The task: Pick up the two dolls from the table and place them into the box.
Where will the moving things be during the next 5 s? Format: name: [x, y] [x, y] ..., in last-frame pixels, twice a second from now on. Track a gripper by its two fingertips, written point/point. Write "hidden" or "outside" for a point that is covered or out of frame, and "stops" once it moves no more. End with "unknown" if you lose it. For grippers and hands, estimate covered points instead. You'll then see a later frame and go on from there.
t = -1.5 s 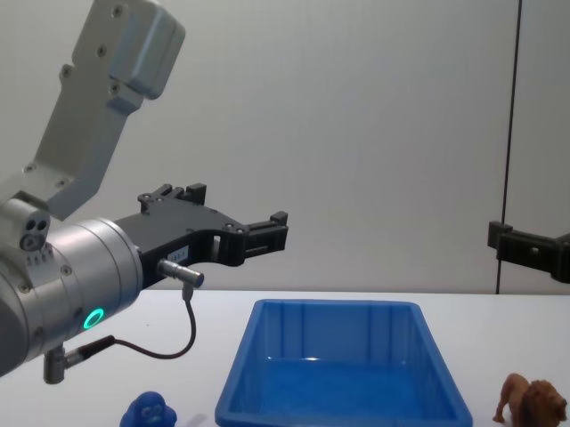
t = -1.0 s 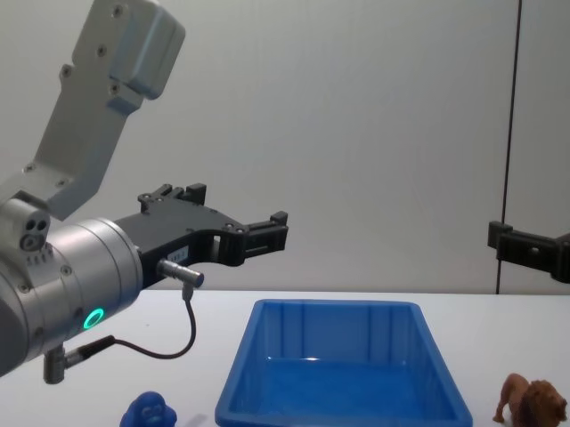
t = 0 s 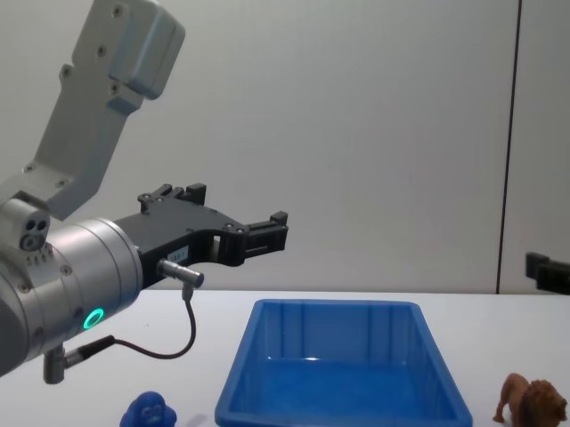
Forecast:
pink toy pig: hidden hidden hidden hidden hidden hidden [566, 283] [527, 241] [428, 274] [336, 391] [328, 391]
robot's right gripper: [527, 269]/outside outside outside outside outside outside outside [518, 276]/[541, 269] [417, 273]/[439, 265] [350, 306]/[394, 288] [363, 294]/[427, 270]

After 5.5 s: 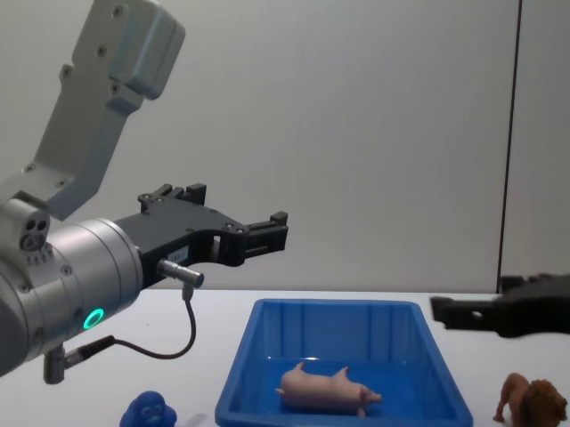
brown toy lion: [532, 405] [532, 405] [532, 405] [533, 404] [528, 388] [518, 326] [467, 239] [405, 283] [322, 358] [289, 389] [289, 389]
robot's right gripper: [431, 311]/[495, 288] [494, 365]/[559, 339] [517, 411]/outside outside [536, 414]/[559, 405] [526, 346]/[548, 338] [473, 254]/[494, 247] [405, 287]/[431, 277] [365, 294]/[419, 269] [404, 274]/[466, 248] [447, 274]/[509, 249]

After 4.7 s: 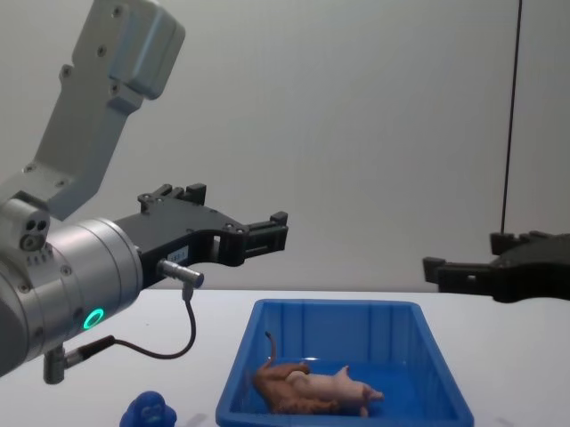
blue toy monkey: [149, 415] [149, 415] [149, 415] [149, 415] [149, 415] [149, 415] [149, 415] [144, 411] [146, 374] [204, 287] [293, 250]
robot's left gripper: [198, 192]/[274, 218] [188, 197]/[264, 225] [142, 247]/[218, 276] [104, 306]/[180, 334] [99, 354]/[169, 384] [105, 380]/[169, 411] [110, 394]/[168, 424] [123, 403]/[159, 422] [128, 367]/[158, 383] [189, 279]/[213, 293] [272, 238]/[305, 258]
robot's right gripper: [429, 274]/[491, 248] [455, 274]/[516, 249] [463, 273]/[524, 249] stops

